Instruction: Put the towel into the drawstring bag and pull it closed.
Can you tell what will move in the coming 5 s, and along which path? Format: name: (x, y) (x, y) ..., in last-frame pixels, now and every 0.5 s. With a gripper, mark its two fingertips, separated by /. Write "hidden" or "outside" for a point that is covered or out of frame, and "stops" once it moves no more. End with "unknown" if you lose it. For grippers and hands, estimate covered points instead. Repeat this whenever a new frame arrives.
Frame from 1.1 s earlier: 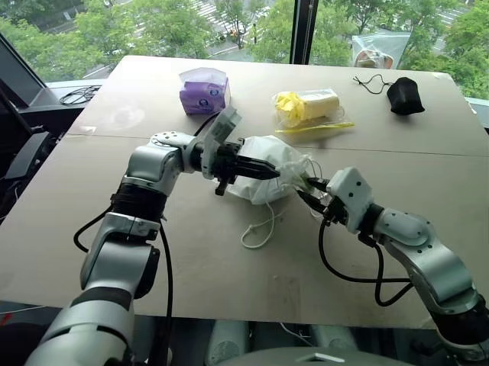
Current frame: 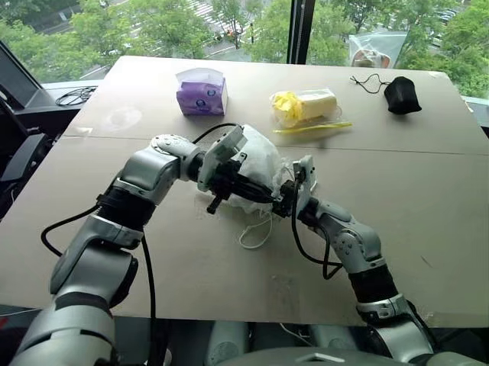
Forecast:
white drawstring bag: (252, 169) (285, 142) (306, 145) (315, 160) (328, 166) (345, 181) (354, 192) (358, 197) stops
green towel: hidden (288, 153) (306, 159) (316, 171) (328, 180) (342, 196) (350, 207) (354, 211) stops
left gripper: (272, 193)/(275, 201) (286, 173)/(287, 179) (268, 142)/(268, 158) (278, 162)/(282, 185) (296, 193)/(302, 215) (303, 196)/(309, 219) (310, 198)/(318, 221) (312, 199)/(321, 223) (320, 194)/(329, 219) (322, 195)/(328, 222) (301, 216)/(304, 242)
right gripper: (278, 186)/(273, 195) (290, 171)/(283, 180) (307, 187)/(288, 213) (319, 203)/(299, 231) (321, 220)/(303, 249) (332, 216)/(313, 241) (333, 188)/(314, 202) (343, 184)/(328, 195) (345, 215)/(338, 222) (366, 224)/(354, 232) (413, 240)/(383, 260)

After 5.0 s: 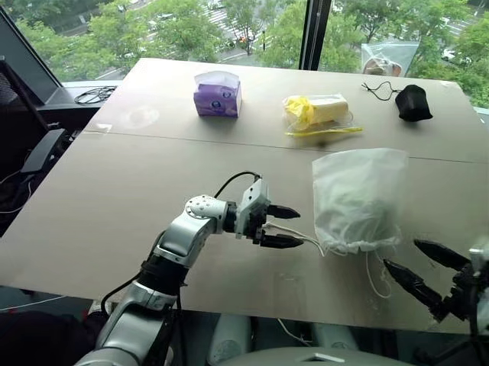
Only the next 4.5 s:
white drawstring bag: (358, 199) (359, 196) (355, 180) (355, 183) (371, 155) (380, 126) (354, 141) (329, 147) (311, 139) (297, 209)
green towel: (356, 211) (357, 208) (355, 191) (351, 193) (367, 161) (377, 130) (350, 146) (326, 152) (312, 144) (293, 219)
left gripper: (301, 216)/(304, 242) (310, 225)/(313, 252) (329, 229)/(332, 253) (329, 215)/(331, 224) (289, 142)/(292, 147) (253, 69)/(256, 72) (202, 51)/(207, 52) (155, 40)/(162, 39) (148, 78)/(155, 79) (219, 202)/(229, 217)
right gripper: (413, 240)/(383, 260) (382, 238)/(372, 246) (370, 207)/(364, 211) (365, 189)/(360, 192) (385, 144)/(381, 148) (410, 95)/(405, 100) (429, 108)/(423, 113) (451, 118)/(445, 124) (460, 136)/(453, 143) (410, 233)/(384, 256)

